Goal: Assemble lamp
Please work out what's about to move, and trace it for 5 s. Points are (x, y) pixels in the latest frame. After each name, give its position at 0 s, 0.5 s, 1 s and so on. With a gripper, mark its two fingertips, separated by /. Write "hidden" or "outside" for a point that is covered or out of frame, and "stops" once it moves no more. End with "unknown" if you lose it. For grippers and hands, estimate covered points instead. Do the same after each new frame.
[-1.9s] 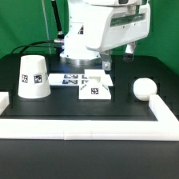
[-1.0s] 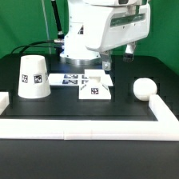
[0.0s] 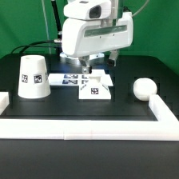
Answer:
white lamp base: (95, 86) (95, 86) (95, 86) (95, 86) (95, 86) (95, 86) (95, 86) (96, 88) (98, 89) (102, 93) (112, 100)
gripper: (88, 73)/(108, 67) (82, 72)/(108, 69) (77, 70)/(104, 70) (77, 71)/(104, 70) (82, 71)/(108, 71) (82, 74)/(108, 73) (81, 78)/(107, 77) (84, 78)/(104, 77) (86, 79)/(106, 78) (91, 85)/(112, 84) (100, 91)/(123, 89)

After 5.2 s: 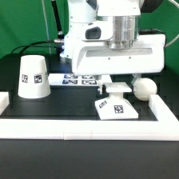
white lamp base: (116, 103) (127, 109) (136, 113) (141, 114) (141, 113) (140, 112) stops
gripper: (104, 93)/(127, 92) (116, 100)/(140, 98) (126, 105)/(152, 104) (129, 105)/(156, 104) (129, 101)/(161, 99) (125, 85)/(155, 83) (118, 77)/(146, 75) (130, 74)/(156, 71) (134, 80)/(160, 77) (130, 79)/(156, 78) (132, 80)/(158, 79)

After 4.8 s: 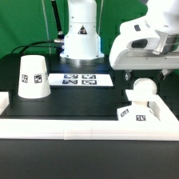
white lamp bulb: (145, 89) (145, 89) (145, 89) (145, 89) (145, 89) (145, 89) (145, 89) (145, 89) (144, 89) (141, 80) (138, 65)
gripper: (132, 80)/(158, 79) (133, 83)/(159, 82) (133, 84)/(159, 83) (130, 85)/(156, 84) (130, 85)/(155, 85) (129, 87)/(154, 87) (129, 91)/(153, 91) (128, 92)/(151, 92) (129, 92)/(150, 92) (127, 83)/(148, 81) (124, 67)/(146, 65)

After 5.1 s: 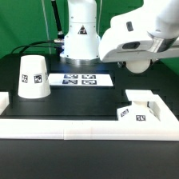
white lamp bulb: (138, 62) (140, 64) (137, 58) (136, 55) (138, 61) (136, 63) (138, 58) (141, 56) (141, 56) (138, 58) (143, 61)
gripper: (124, 66)/(146, 64) (126, 70)/(149, 68) (123, 62)/(147, 59) (123, 59)/(147, 56) (126, 64)/(148, 61) (125, 65)/(147, 63) (126, 59)/(149, 58) (129, 55)/(151, 55) (130, 54)/(151, 56) (126, 55)/(148, 57) (132, 58)/(152, 60)

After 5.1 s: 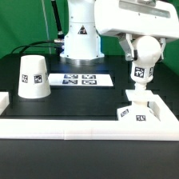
white lamp bulb: (145, 62) (145, 68) (143, 71) (142, 72) (142, 72) (140, 72) (140, 72) (143, 72) stops
gripper: (133, 59)/(154, 61) (134, 65)/(154, 66) (132, 69)/(152, 70) (131, 69)/(152, 71) (130, 64)/(155, 66) (127, 59)/(152, 61) (126, 63)/(150, 64) (132, 67)/(156, 63) (131, 71)/(155, 67) (133, 72)/(153, 68) (132, 70)/(158, 69)

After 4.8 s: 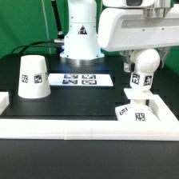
gripper: (132, 71)/(155, 68) (130, 70)/(158, 70) (129, 70)/(158, 72) (130, 69)/(155, 73) (130, 69)/(156, 73) (127, 70)/(162, 72) (127, 72)/(161, 70) (131, 73)/(155, 68) (134, 74)/(150, 68) (136, 74)/(148, 69) (132, 73)/(152, 69)

